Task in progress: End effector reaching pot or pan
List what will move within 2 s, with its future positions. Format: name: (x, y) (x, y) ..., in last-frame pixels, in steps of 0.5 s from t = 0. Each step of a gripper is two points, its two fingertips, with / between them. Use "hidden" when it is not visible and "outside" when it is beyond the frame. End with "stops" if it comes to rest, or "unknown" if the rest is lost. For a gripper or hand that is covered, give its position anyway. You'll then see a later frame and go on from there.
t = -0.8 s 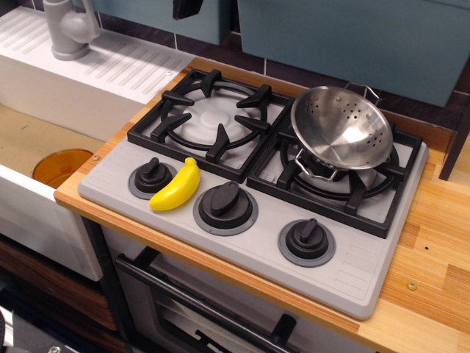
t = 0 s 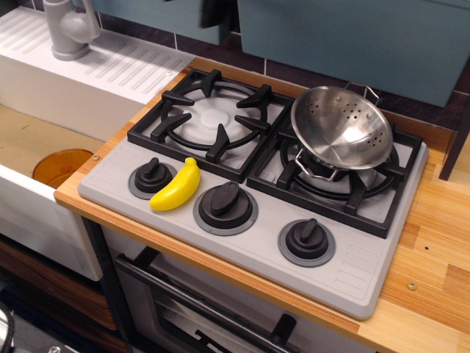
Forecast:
black robot gripper: (161, 0)/(203, 26) (233, 10)/(277, 42) (283, 44)/(326, 79) (289, 87)/(331, 124) (280, 118)/(322, 154)

